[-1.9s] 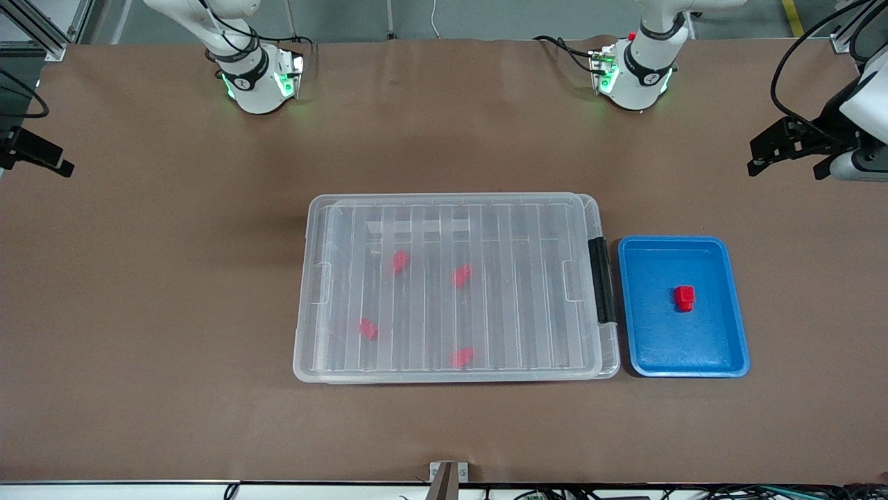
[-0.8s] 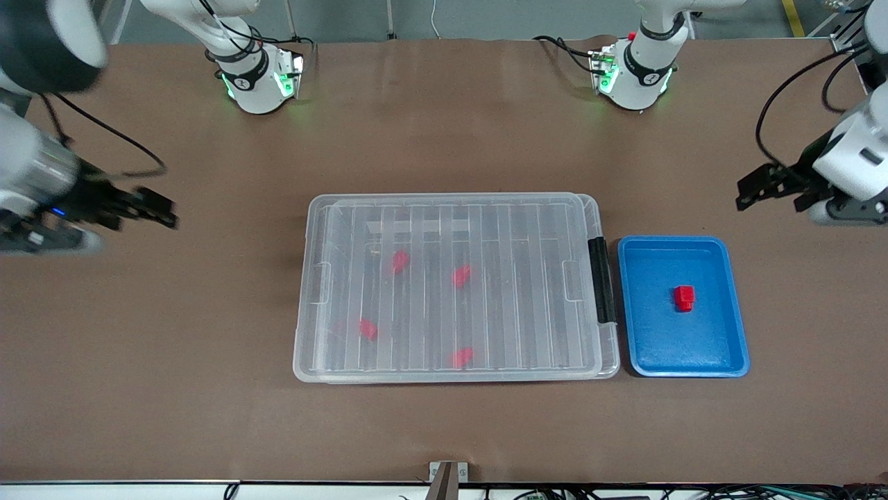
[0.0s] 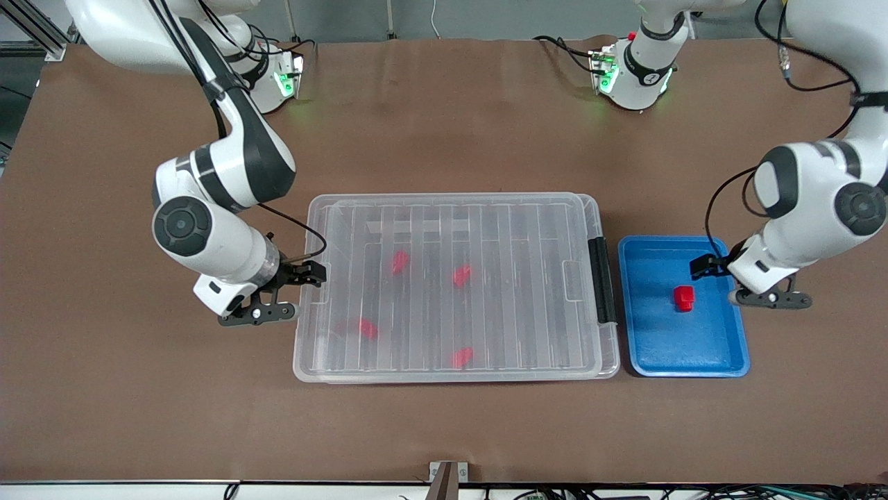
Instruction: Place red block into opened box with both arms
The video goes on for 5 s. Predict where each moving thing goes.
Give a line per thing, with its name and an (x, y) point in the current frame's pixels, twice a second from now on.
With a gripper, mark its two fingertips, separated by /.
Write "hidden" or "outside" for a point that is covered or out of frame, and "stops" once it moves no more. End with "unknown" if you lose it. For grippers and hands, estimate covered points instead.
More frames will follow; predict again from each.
clear plastic lid: (448, 286) (448, 286) (414, 287) (379, 288) (345, 289) (339, 289) (333, 289) stops
red block: (684, 299) (684, 299) (689, 300) (694, 300) (699, 301) hidden hidden hidden hidden hidden (526, 303)
robot's left gripper: (695, 277)/(736, 279) (673, 293)/(711, 295) (667, 294)/(701, 295) (673, 294)/(690, 294) (691, 298)/(706, 298) (643, 288)/(659, 289) (560, 271)/(576, 274) (526, 286)/(541, 289) (519, 292)/(532, 295) (512, 298)/(543, 304) (527, 282)/(570, 288)
robot's right gripper: (273, 288)/(316, 283) (273, 300)/(315, 294) (259, 305)/(302, 301) (214, 309)/(258, 303) (156, 313)/(201, 302) (134, 316)/(180, 303) (86, 292)/(139, 294) outside/(41, 218) outside/(45, 206) stops

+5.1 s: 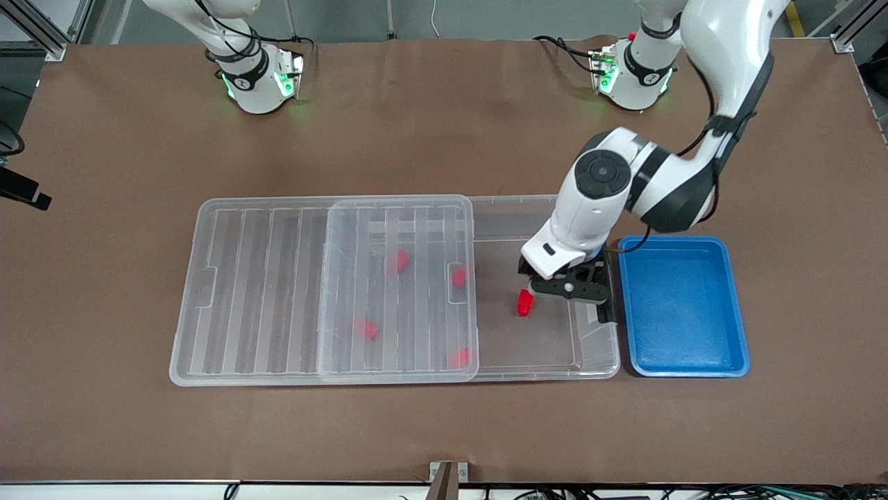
clear plastic lid: (329, 289) (329, 289) (329, 289) (329, 289) (329, 289) (330, 289) (374, 287) (417, 286) (431, 285) stops
robot's left gripper: (534, 278)/(578, 284) (616, 263)/(668, 260) (702, 204)/(757, 203) (739, 182)/(796, 179) (748, 191)/(806, 190) stops
robot's right gripper: outside/(47, 204) outside/(48, 204) (6, 243)/(60, 247) (74, 293)/(105, 288) (151, 299)/(151, 299) (186, 295)/(187, 295) (229, 292)/(229, 292) (277, 285)/(277, 285) (288, 285)/(288, 285) (273, 292)/(280, 290) (86, 270)/(132, 270)

